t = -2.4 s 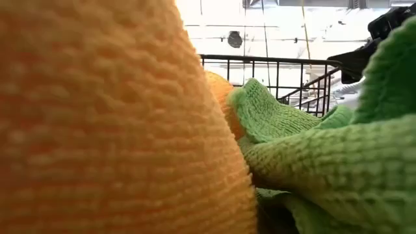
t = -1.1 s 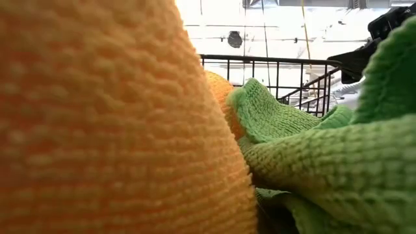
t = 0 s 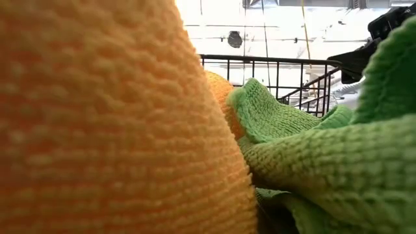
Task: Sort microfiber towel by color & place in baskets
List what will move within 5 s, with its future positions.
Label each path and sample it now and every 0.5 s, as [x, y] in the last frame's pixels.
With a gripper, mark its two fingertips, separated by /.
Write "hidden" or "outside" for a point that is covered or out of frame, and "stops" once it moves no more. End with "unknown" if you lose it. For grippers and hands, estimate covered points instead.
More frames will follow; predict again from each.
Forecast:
robot's left gripper: [96, 44]/[94, 42] [96, 44]/[94, 42] [96, 43]/[94, 41] [99, 41]/[96, 39] outside outside outside outside [138, 21]/[140, 18] [123, 66]/[124, 67] [126, 102]/[124, 104]
robot's right gripper: [327, 62]/[327, 62] [327, 62]/[327, 62] [327, 62]/[327, 62] [327, 62]/[327, 62] [327, 61]/[327, 61] [328, 49]/[328, 49] outside outside [292, 18]/[292, 18] [301, 13]/[301, 13] [315, 15]/[315, 15]

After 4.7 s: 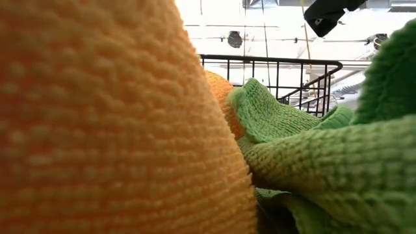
yellow microfiber towel: hidden hidden hidden hidden hidden hidden [181, 64] [183, 62] [188, 61] [205, 58] [221, 57]
robot's left gripper: [126, 81]/[126, 82] [126, 106]/[125, 110] [132, 116]/[131, 118] [131, 133]/[129, 134] [132, 122]/[132, 122] [142, 72]/[142, 72] [153, 46]/[153, 46] [165, 33]/[165, 33] [177, 26]/[177, 26] [168, 30]/[168, 30] [149, 46]/[149, 46]
robot's right gripper: [307, 15]/[307, 15] [321, 11]/[321, 11] [321, 12]/[321, 12] [320, 13]/[320, 13] [308, 32]/[308, 32] [245, 5]/[244, 8] [197, 8]/[209, 20] [157, 33]/[174, 46] [168, 48]/[177, 52] [188, 52]/[189, 52] [217, 44]/[218, 44]

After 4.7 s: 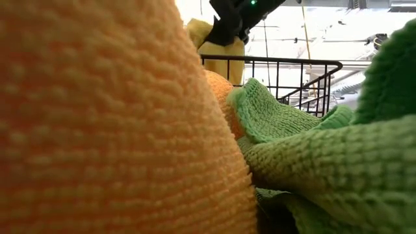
yellow microfiber towel: [214, 55] [226, 58] hidden hidden hidden hidden hidden hidden hidden hidden hidden
robot's left gripper: [162, 30]/[161, 30] [153, 57]/[153, 57] [157, 53]/[157, 53] stops
robot's right gripper: [202, 50]/[203, 50] [216, 52]/[217, 53] [198, 66]/[198, 67] [200, 92]/[202, 94] [205, 104]/[212, 108] [204, 99]/[214, 106] [210, 95]/[218, 100] [206, 95]/[207, 97] [211, 118]/[211, 118] [214, 115]/[214, 115] [203, 98]/[203, 98]

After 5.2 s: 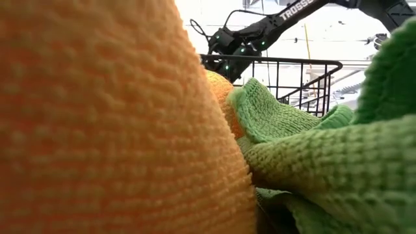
robot's left gripper: [156, 54]/[157, 53] [156, 54]/[156, 54] [156, 54]/[156, 54] [156, 54]/[156, 54] [156, 54]/[156, 54] [156, 54]/[156, 54] [156, 54]/[156, 54] [161, 49]/[161, 49] [162, 58]/[162, 57] [166, 56]/[166, 55] [166, 56]/[166, 55]
robot's right gripper: [196, 105]/[197, 105] [209, 129]/[209, 129] [212, 122]/[212, 122] [209, 125]/[209, 125] [211, 127]/[211, 127] [230, 87]/[230, 87] [305, 65]/[305, 65] [370, 107]/[370, 108] [371, 126]/[371, 127] [392, 168]/[388, 164] [373, 157]/[374, 157]

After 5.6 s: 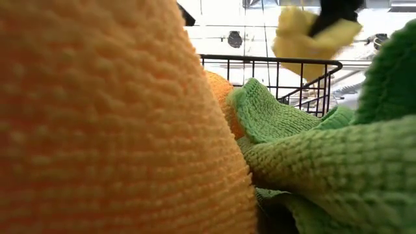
yellow microfiber towel: [310, 43] [265, 26] [247, 31] [239, 35] [231, 31] [229, 37] [234, 48] [234, 49] [233, 58] [221, 80] hidden
robot's left gripper: [196, 16]/[197, 15] [200, 15]/[208, 3] [216, 9]/outside outside outside [226, 2]/[227, 1] [232, 17]/[232, 16] [231, 22]/[232, 19] [192, 41]/[201, 38] [172, 51]/[180, 52] [168, 46]/[177, 46]
robot's right gripper: [307, 40]/[307, 41] [263, 20]/[263, 21] [249, 29]/[249, 30] [242, 35]/[242, 36] [232, 29]/[232, 30] [231, 34]/[231, 36] [236, 27]/[236, 33] [231, 38]/[231, 39] [231, 51]/[231, 51] [217, 71]/[218, 71] [209, 96]/[209, 96]

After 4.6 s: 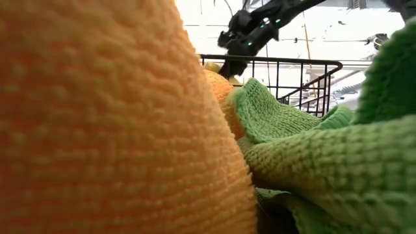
robot's right gripper: [215, 78]/[215, 78] [208, 101]/[208, 101] [204, 107]/[205, 108] [207, 109]/[209, 110] [208, 95]/[209, 98] [204, 107]/[204, 107] [199, 107]/[201, 107] [207, 117]/[208, 118] [209, 108]/[209, 108] [211, 110]/[212, 110] [213, 112]/[215, 113]

